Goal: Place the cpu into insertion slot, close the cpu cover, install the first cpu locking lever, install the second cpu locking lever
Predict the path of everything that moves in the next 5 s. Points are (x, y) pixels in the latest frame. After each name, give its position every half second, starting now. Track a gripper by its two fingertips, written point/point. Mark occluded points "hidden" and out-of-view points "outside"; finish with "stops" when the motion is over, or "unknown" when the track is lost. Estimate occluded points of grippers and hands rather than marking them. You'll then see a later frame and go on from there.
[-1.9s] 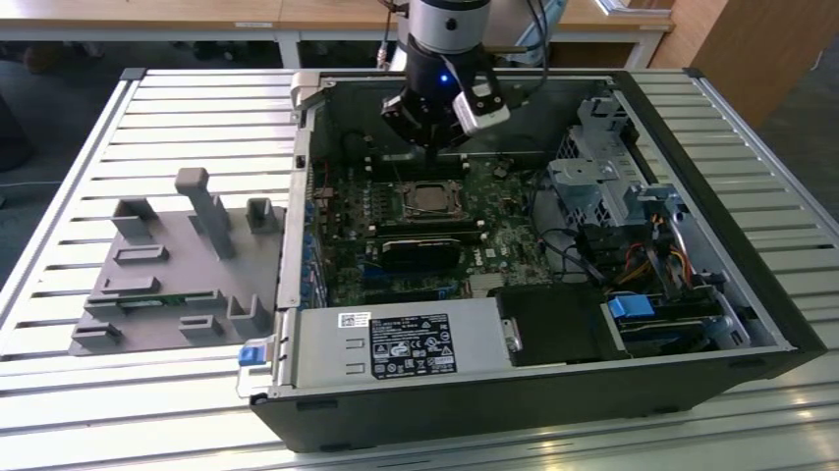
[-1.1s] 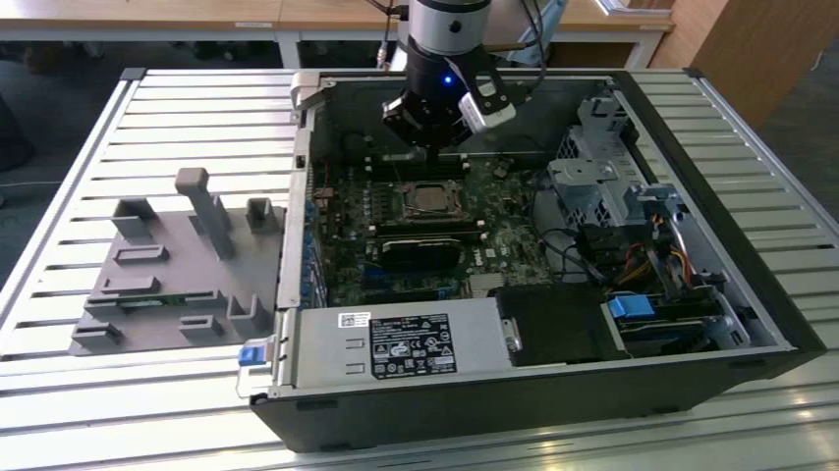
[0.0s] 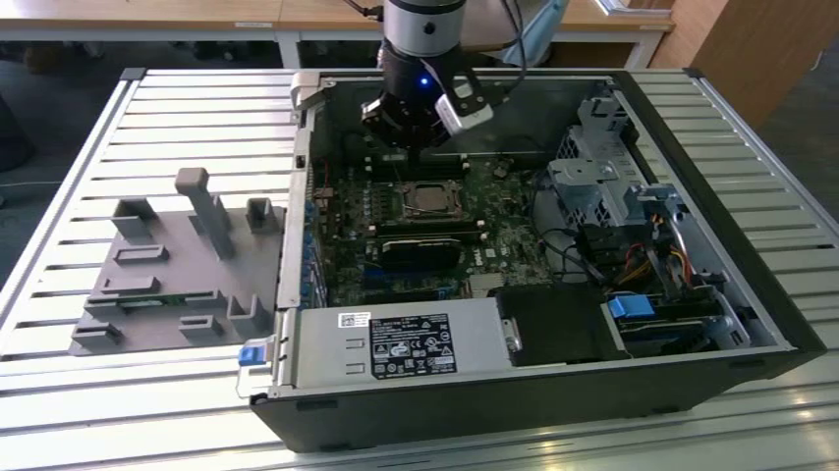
gripper: (412, 176)/(411, 176) (405, 176)/(405, 176) (395, 177)/(395, 177) (387, 177)/(387, 177) (382, 174)/(382, 174) (380, 172)/(380, 172) (380, 171)/(380, 171) (378, 170)/(378, 170) (378, 169)/(378, 169) (379, 168)/(379, 168) (385, 167)/(384, 167)

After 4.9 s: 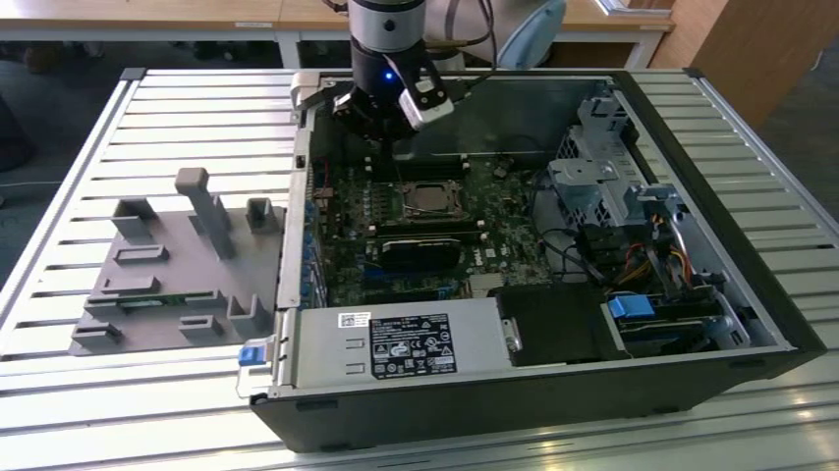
metal CPU locking lever: (397, 167) (406, 169) (414, 171) (418, 170) stops
gripper: (383, 168)/(383, 168) (392, 167)/(392, 167) (403, 167)/(403, 167) (414, 167)/(414, 167) (417, 166)/(416, 166) (416, 166)/(416, 166) (418, 167)/(417, 167) (423, 167)/(423, 167) (425, 168)/(425, 168) stops

